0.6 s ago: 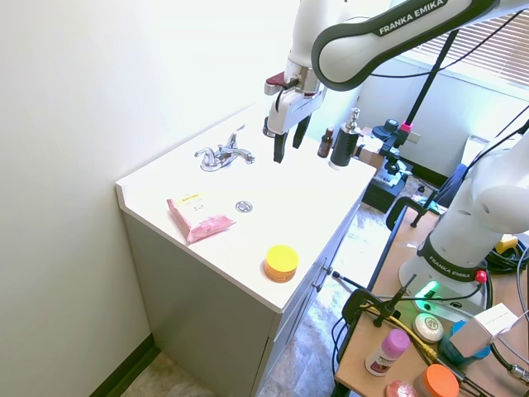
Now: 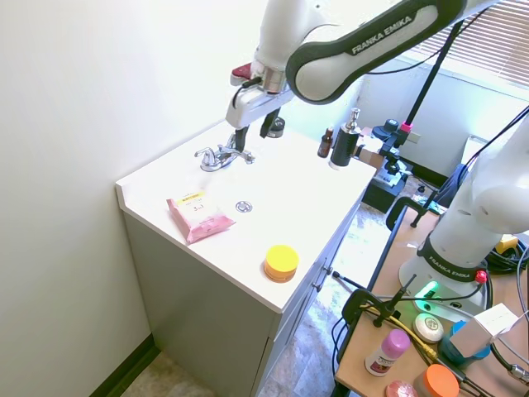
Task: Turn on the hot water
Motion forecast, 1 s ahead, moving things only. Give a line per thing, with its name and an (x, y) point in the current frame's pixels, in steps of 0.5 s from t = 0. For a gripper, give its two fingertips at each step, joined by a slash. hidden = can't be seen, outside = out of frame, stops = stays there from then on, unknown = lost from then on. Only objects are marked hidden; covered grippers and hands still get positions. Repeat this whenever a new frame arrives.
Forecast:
robot gripper: (240, 151)/(263, 136) (204, 147)/(228, 132) (193, 151)/(217, 136)

